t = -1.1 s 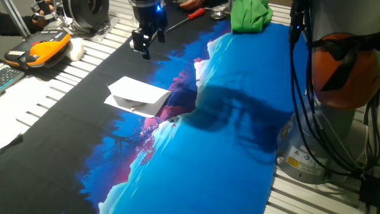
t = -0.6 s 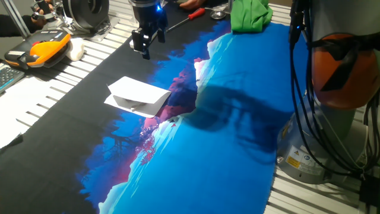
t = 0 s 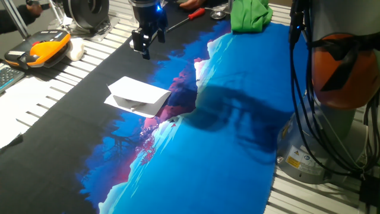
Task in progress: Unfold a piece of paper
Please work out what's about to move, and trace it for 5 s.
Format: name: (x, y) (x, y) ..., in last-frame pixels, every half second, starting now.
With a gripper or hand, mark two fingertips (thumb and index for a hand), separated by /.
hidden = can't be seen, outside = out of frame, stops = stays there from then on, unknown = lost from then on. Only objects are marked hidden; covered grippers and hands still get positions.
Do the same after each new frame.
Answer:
black robot gripper: (147, 58)/(161, 42) (146, 53)/(161, 40) (141, 46)/(151, 39) (140, 46)/(144, 43) (142, 58)/(144, 57) (143, 70)/(146, 69) (144, 74)/(147, 73) (144, 75)/(147, 74) (138, 87)/(140, 86) (135, 102)/(138, 101) (138, 110)/(141, 109)
human hand on the left: (39, 14)/(40, 6) outside outside (27, 15)/(30, 8) (30, 19)/(34, 9) (33, 22)/(39, 8) outside outside outside (24, 15)/(27, 8) (28, 11)/(33, 4)

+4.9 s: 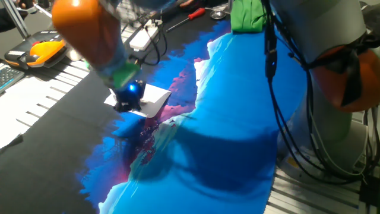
white sheet of paper: (138, 97) (138, 97) (137, 93) (140, 88) (142, 85) (143, 83) (145, 83) stops
black robot gripper: (137, 111)/(140, 109) (140, 108)/(143, 107) (142, 94)/(145, 92) (147, 76)/(150, 74) (149, 71)/(152, 70) (151, 70)/(154, 69) (154, 70)/(157, 69) (157, 72)/(160, 71) (160, 72)/(163, 71) stops

